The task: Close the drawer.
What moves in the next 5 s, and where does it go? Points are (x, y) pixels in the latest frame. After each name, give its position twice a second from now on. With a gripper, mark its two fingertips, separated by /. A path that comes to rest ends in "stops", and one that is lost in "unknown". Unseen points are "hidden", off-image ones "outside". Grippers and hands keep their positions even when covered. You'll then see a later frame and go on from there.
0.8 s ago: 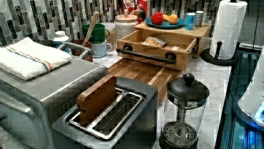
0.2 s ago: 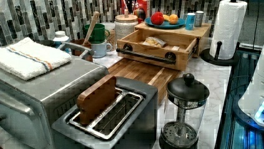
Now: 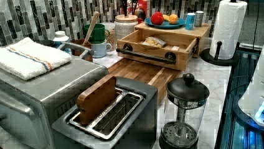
wooden drawer with black handle: (157, 49) (157, 49) (157, 49) (157, 49) (157, 49) (157, 49) (157, 49) (159, 48) (162, 45) (168, 41) (169, 40)
black robot gripper: (125, 16)/(134, 14) (120, 27)/(135, 24) (120, 36)/(127, 33) (123, 46)/(125, 45) (136, 60)/(138, 59) (137, 64)/(139, 63) (136, 60)/(138, 59) (138, 59)/(139, 58) (143, 55)/(144, 54) (150, 47)/(152, 46) (152, 45)/(154, 44)

